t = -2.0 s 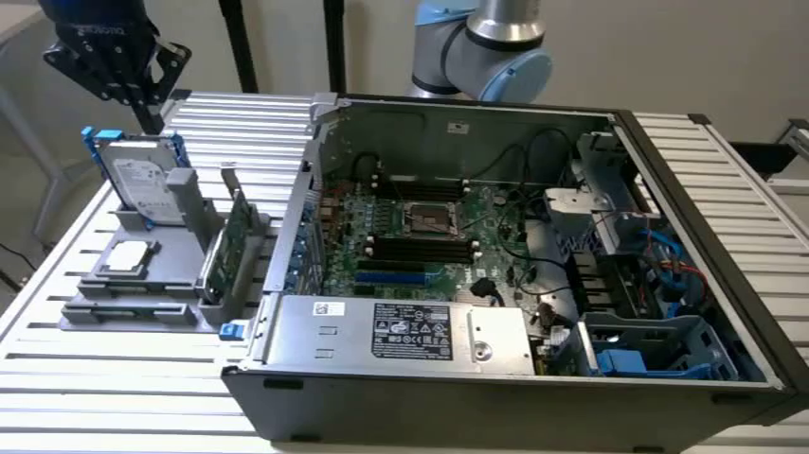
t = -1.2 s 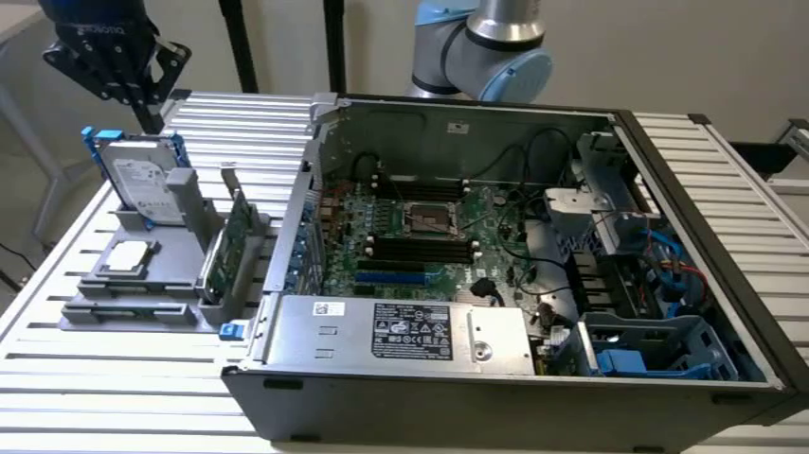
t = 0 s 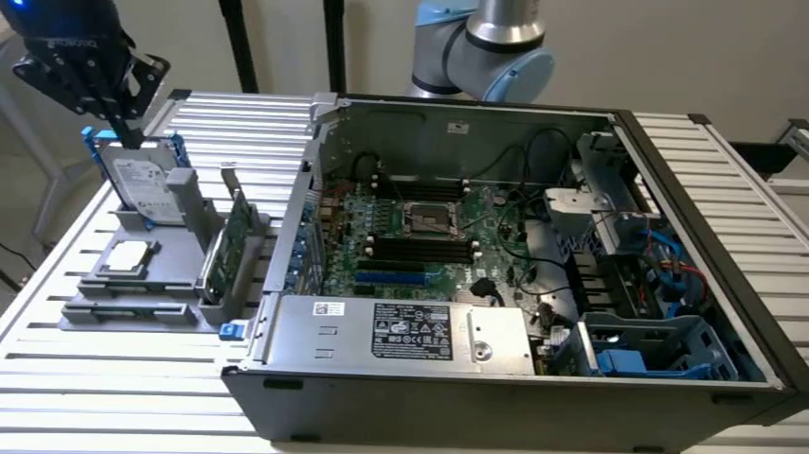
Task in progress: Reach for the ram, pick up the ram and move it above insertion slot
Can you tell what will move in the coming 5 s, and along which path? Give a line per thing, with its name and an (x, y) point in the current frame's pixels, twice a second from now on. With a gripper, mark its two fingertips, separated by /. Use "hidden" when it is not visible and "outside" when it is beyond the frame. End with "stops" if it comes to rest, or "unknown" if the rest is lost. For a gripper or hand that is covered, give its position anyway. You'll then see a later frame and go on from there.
gripper: (143, 142)/(143, 142) (127, 155)/(127, 155) (114, 166)/(114, 166) (105, 176)/(104, 176) (96, 186)/(95, 186) (94, 189)/(93, 189) stops

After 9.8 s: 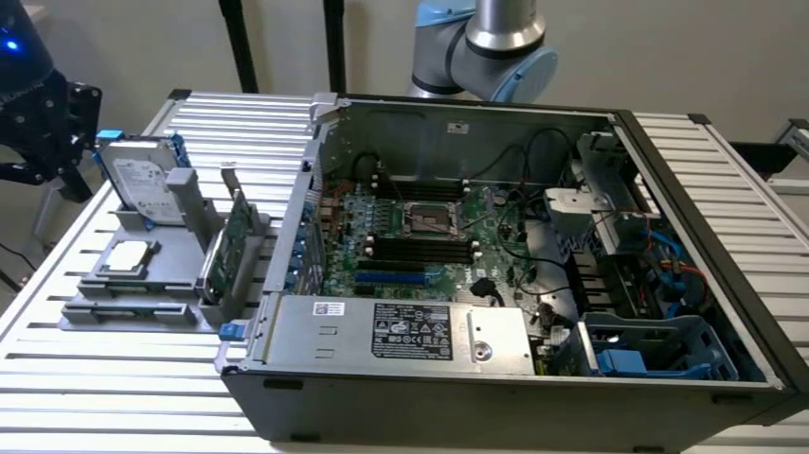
gripper: (87, 198)/(87, 199) (88, 199)/(87, 199) (90, 200)/(89, 200) (90, 200)/(90, 200) (95, 194)/(85, 207) (100, 195)/(85, 215) (104, 202)/(89, 222) (107, 209)/(93, 229) (111, 216)/(97, 236) (114, 223)/(100, 243) (116, 231)/(102, 251)

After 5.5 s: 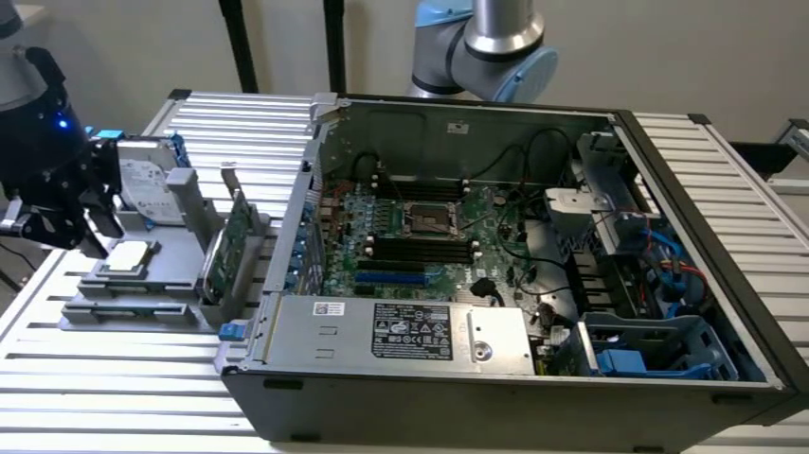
gripper: (117, 240)/(104, 261) (118, 250)/(105, 271) (119, 259)/(106, 280) (121, 267)/(109, 288) (123, 274)/(111, 295) (125, 281)/(113, 302) (128, 287)/(116, 308) (130, 292)/(119, 313) (133, 296)/(123, 318) (136, 301)/(126, 322) (138, 305)/(129, 326)

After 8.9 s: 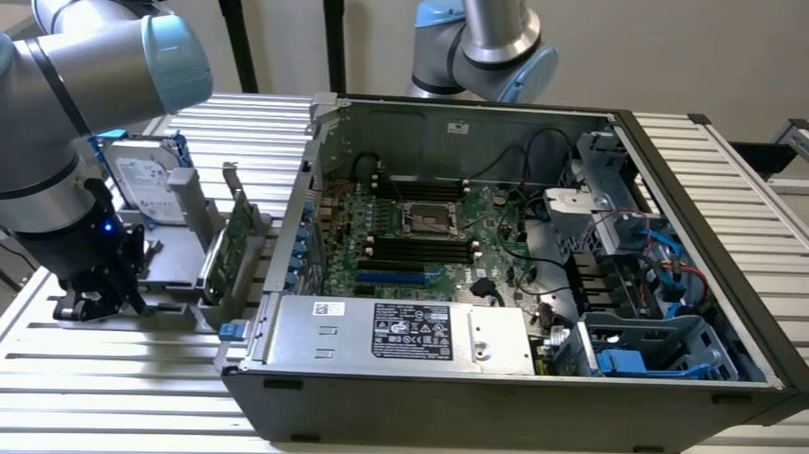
green RAM stick: (126, 309) (126, 308) (126, 307) (124, 305) (119, 297) (114, 290) (109, 282) (106, 272) (104, 259) (103, 246) (101, 233)
gripper: (134, 316)/(133, 318) (134, 316)/(133, 318) (134, 315)/(133, 318) (132, 313)/(131, 315) (130, 308)/(128, 311) (124, 299)/(123, 302) (118, 287)/(116, 290) (116, 275)/(114, 277) (117, 261)/(115, 264) (118, 246)/(117, 249) (123, 230)/(121, 233)

